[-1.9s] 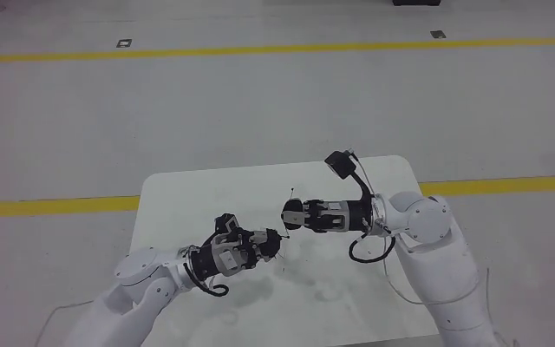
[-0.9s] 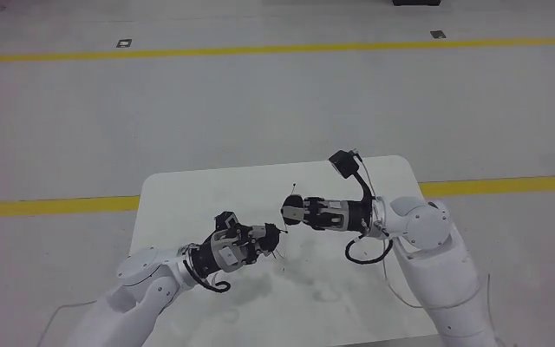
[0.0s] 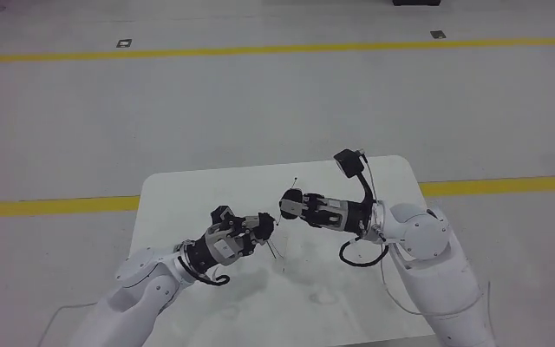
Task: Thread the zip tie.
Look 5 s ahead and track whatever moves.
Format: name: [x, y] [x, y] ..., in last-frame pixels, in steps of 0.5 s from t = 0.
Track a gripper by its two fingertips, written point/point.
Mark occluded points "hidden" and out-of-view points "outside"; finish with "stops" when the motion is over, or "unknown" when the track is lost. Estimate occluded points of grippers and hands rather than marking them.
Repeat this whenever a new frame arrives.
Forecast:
black zip tie: [286, 201] [287, 200] [287, 199] [285, 200] [283, 203] [283, 201] [285, 200] [285, 200] [291, 197] [297, 192] [298, 187]
right gripper: [280, 204]/[284, 202] [281, 203]/[284, 200] [281, 201]/[284, 200] [279, 202]/[282, 200] [277, 204]/[280, 203] [277, 202]/[281, 201] [278, 202]/[282, 200] [279, 202]/[283, 201] [285, 199]/[288, 198] [292, 194]/[295, 193] [293, 188]/[295, 188]

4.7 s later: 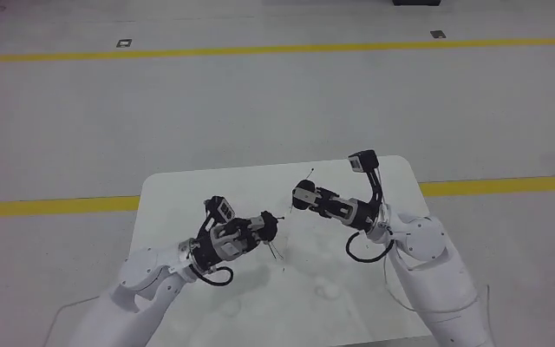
black zip tie: [298, 190] [298, 186] [293, 187] [290, 189] [287, 189] [296, 183] [306, 165] [317, 132] [315, 138] [321, 149] [334, 156]
black zip tie: [262, 224] [264, 232] [260, 237] [250, 237] [246, 246] stops
left gripper: [275, 219]/[274, 227] [276, 231]/[276, 237] [272, 236]/[272, 240] [261, 234]/[261, 239] [257, 243]/[257, 248] stops
right gripper: [293, 192]/[296, 192] [292, 186]/[295, 186] [287, 187]/[290, 187] [284, 192]/[287, 190] [281, 191]/[284, 190] [290, 184]/[292, 183] [300, 166]/[302, 166] [311, 133]/[315, 133] [309, 139]/[312, 139] [314, 151]/[318, 151] [326, 158]/[330, 158]

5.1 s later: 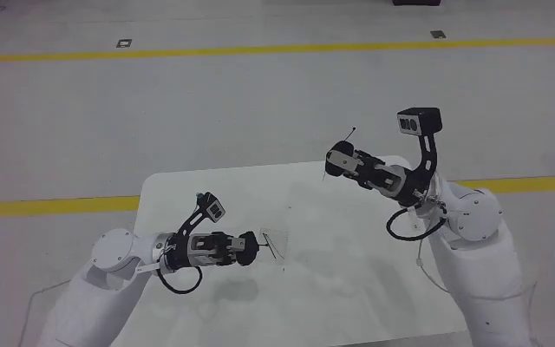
black zip tie: [336, 154] [328, 167] [311, 181] [291, 199] [284, 204] [278, 208] [272, 213] stops
right gripper: [327, 155]/[330, 156] [320, 171]/[323, 171] [305, 184]/[309, 183] [285, 201]/[288, 199] [278, 207]/[282, 204] [273, 211]/[276, 208] [267, 216]/[270, 212] stops

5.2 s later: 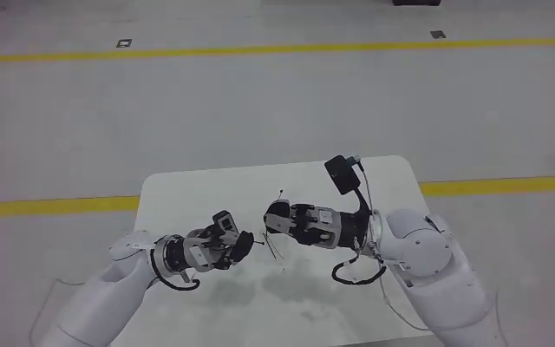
black zip tie: [271, 214] [269, 217] [268, 217] [267, 218] [266, 219] [265, 219] [265, 221] [265, 222] [264, 225] stops
right gripper: [265, 219]/[268, 214] [263, 222]/[266, 217] [262, 221]/[266, 217] [261, 222]/[265, 218] [260, 223]/[264, 219] [259, 225]/[263, 219] [260, 225]/[263, 220] [260, 227]/[263, 222] [258, 229]/[262, 224] stops

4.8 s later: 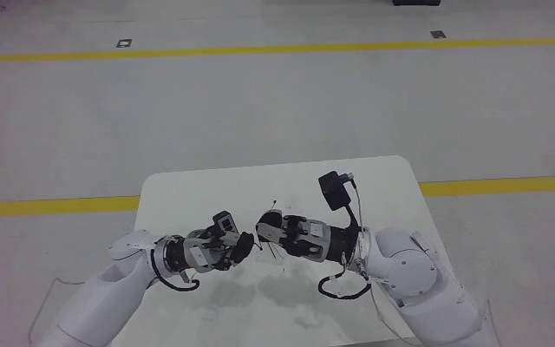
black zip tie: [263, 225] [261, 226] [267, 221] [270, 218] [273, 215] [271, 213] [270, 212] [269, 214] [268, 217] [265, 222] [265, 223]
right gripper: [258, 229]/[261, 224] [255, 230]/[259, 225] [261, 224]/[264, 220] [265, 221]/[268, 217] [267, 217]/[270, 214] [265, 216]/[268, 212] [263, 214]/[266, 211] [262, 217]/[266, 213] [262, 220]/[265, 216] [259, 225]/[263, 221] [260, 226]/[263, 222]

